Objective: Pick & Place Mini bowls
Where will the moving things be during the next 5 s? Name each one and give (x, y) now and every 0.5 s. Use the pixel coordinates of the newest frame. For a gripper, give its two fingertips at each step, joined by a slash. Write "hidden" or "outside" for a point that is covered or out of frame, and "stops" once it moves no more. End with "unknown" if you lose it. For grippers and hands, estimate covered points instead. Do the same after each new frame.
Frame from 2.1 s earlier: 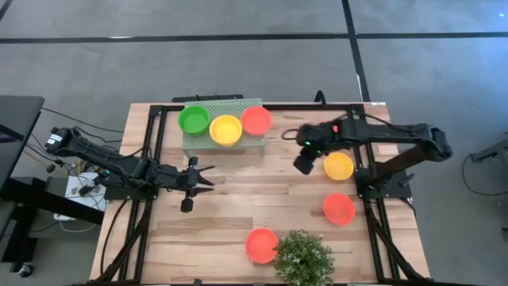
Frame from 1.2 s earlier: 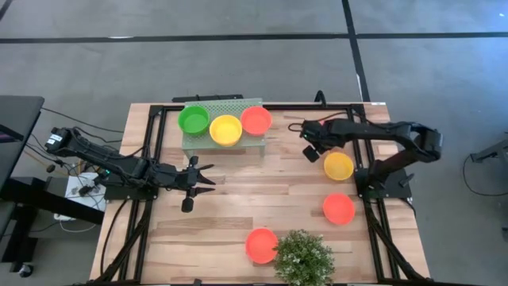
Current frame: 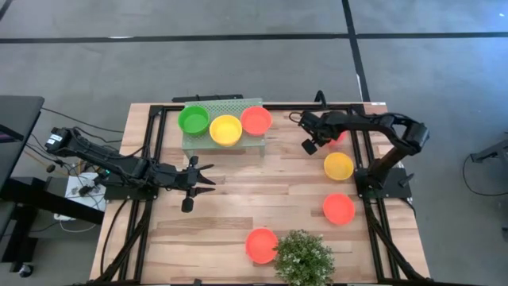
red bowl: (333, 131) (326, 124) (284, 110) (255, 117) stops
robot's right gripper: (320, 139)/(321, 138) (312, 133)/(312, 133) (276, 125)/(276, 125) (255, 130)/(255, 130) (256, 128)/(256, 128) (255, 129)/(255, 129) (253, 131)/(254, 127) (250, 141)/(251, 133) (252, 181)/(252, 173) (254, 221)/(253, 214) (258, 231)/(257, 224)

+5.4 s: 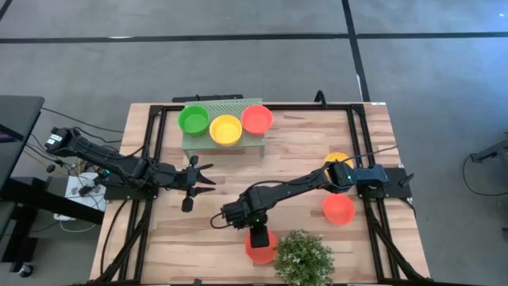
red bowl: (261, 245) (260, 239) (261, 214) (262, 156) (261, 110) (256, 118) (256, 118) (258, 118) (259, 120) stops
robot's right gripper: (259, 234)/(258, 227) (259, 226)/(259, 226) (264, 200)/(264, 200) (269, 144)/(269, 144) (272, 103)/(272, 103) (266, 110)/(267, 110) (265, 112)/(265, 112) (269, 114)/(269, 114) (267, 114)/(269, 113) (265, 113)/(267, 111) (275, 129)/(278, 127)

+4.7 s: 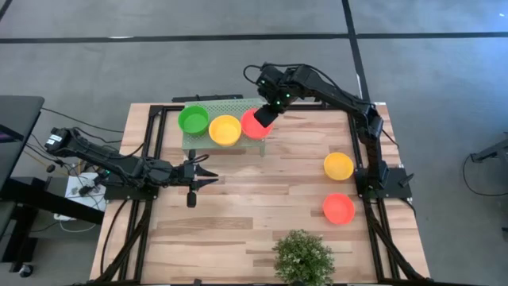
robot's left gripper: (218, 176)/(218, 179) (218, 176)/(218, 180) (218, 177)/(218, 180) (218, 177)/(218, 180) (219, 175)/(219, 178) (219, 169)/(220, 172) (220, 167)/(220, 170) (220, 166)/(220, 169) (220, 164)/(220, 167) stops
robot's right gripper: (266, 117)/(269, 114) (273, 140)/(275, 137) (272, 168)/(273, 164) (304, 183)/(306, 179) (331, 205)/(334, 203) (345, 205)/(348, 204) (342, 200)/(345, 198) (335, 191)/(338, 189) (335, 188)/(337, 185) (337, 191)/(339, 188) (337, 195)/(338, 192)

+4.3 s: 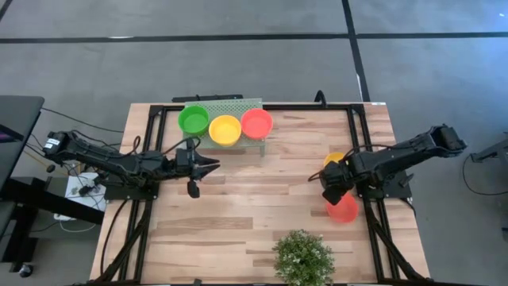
red bowl: (342, 207) (341, 206) (341, 205) (331, 202) (307, 196) (288, 169) (269, 142) (257, 125) stops
robot's right gripper: (336, 190)/(339, 187) (335, 192)/(337, 189) (339, 195)/(340, 192) (339, 196)/(339, 195) (312, 185)/(312, 185) (274, 129)/(274, 129) (267, 110)/(267, 110) (267, 114)/(268, 114) (263, 112)/(265, 110) (272, 117)/(274, 114) (278, 120)/(280, 116)

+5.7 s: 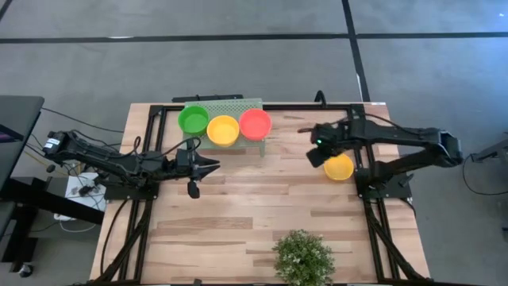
yellow bowl: (339, 166) (339, 166) (339, 166) (339, 166) (340, 168) (338, 171) (337, 170) (326, 164) (299, 152) (269, 134) (241, 127)
robot's left gripper: (219, 163)/(220, 166) (219, 157)/(220, 160) (219, 154)/(220, 157) (219, 148)/(219, 151) (219, 148)/(219, 151) (219, 148)/(219, 151) (219, 147)/(219, 150) (219, 147)/(219, 150) (218, 147)/(219, 150) (217, 149)/(218, 152) (213, 146)/(214, 150)
robot's right gripper: (319, 152)/(322, 150) (331, 151)/(334, 149) (332, 150)/(334, 147) (332, 153)/(334, 150) (333, 154)/(335, 151) (337, 156)/(338, 153) (334, 157)/(336, 154) (333, 157)/(333, 156) (308, 142)/(309, 142) (279, 124)/(279, 123) (248, 119)/(248, 119)

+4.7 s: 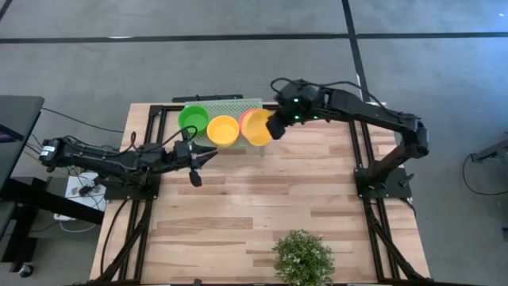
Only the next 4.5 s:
yellow bowl: (258, 127) (229, 127) (226, 129) (228, 128) (229, 127) (230, 128) (232, 130) (231, 132) (228, 136) (228, 136)
robot's left gripper: (217, 149)/(218, 152) (212, 146)/(213, 149) (211, 144)/(212, 147) (217, 137)/(218, 139) (217, 136)/(219, 139) (219, 139)/(220, 141) (221, 143)/(222, 146) (220, 145)/(222, 148) (221, 149)/(222, 152) (228, 160)/(229, 162)
robot's right gripper: (268, 119)/(268, 119) (238, 115)/(238, 115) (235, 118)/(235, 118) (235, 118)/(235, 117) (234, 119)/(235, 117) (233, 123)/(235, 120) (233, 125)/(234, 121) (232, 127)/(233, 120) (232, 125)/(234, 115) (239, 117)/(240, 108)

